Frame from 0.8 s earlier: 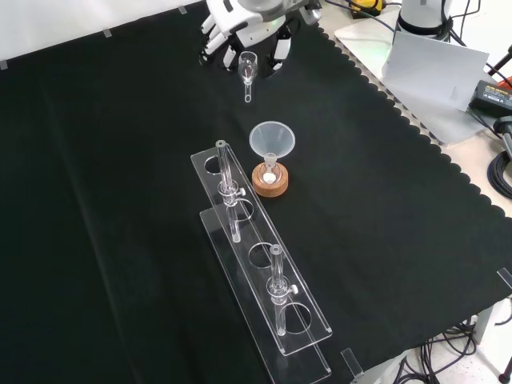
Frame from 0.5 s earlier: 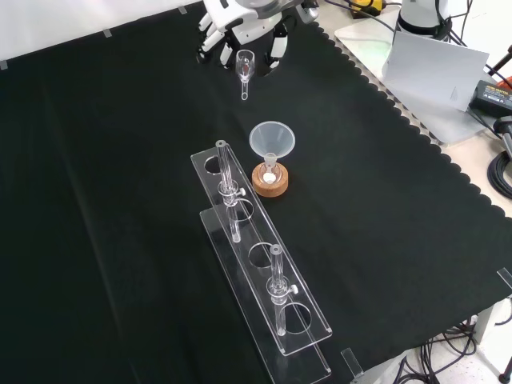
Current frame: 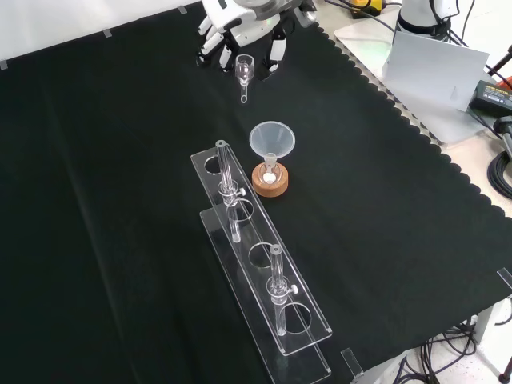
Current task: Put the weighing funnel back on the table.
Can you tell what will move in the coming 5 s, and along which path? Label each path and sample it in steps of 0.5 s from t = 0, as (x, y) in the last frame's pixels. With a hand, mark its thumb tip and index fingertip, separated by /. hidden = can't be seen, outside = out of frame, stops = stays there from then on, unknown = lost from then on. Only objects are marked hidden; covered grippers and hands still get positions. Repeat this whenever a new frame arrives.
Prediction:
clear glass weighing funnel: (244, 74) (234, 77) (231, 83) (230, 97) (225, 110) (220, 119) (215, 132) (212, 141) (211, 145) (210, 149) (207, 152)
white five-fingered robot hand: (259, 78)/(229, 72) (250, 82)/(218, 73) (246, 87)/(214, 79) (245, 100)/(212, 94) (241, 112)/(207, 107) (236, 121)/(202, 117) (230, 134)/(198, 131) (226, 142)/(195, 140) (225, 146)/(194, 145) (225, 150)/(193, 149) (223, 150)/(186, 152)

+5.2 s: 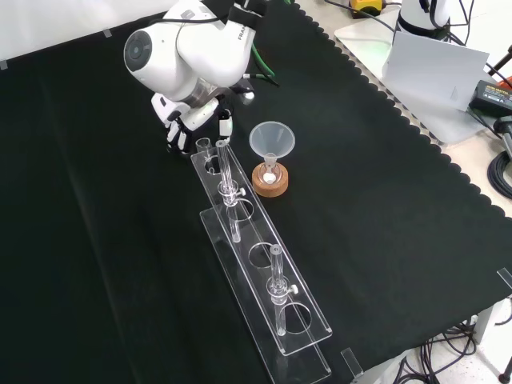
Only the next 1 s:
white five-fingered robot hand: (222, 150)/(183, 154) (227, 138)/(178, 139) (232, 126)/(173, 124)

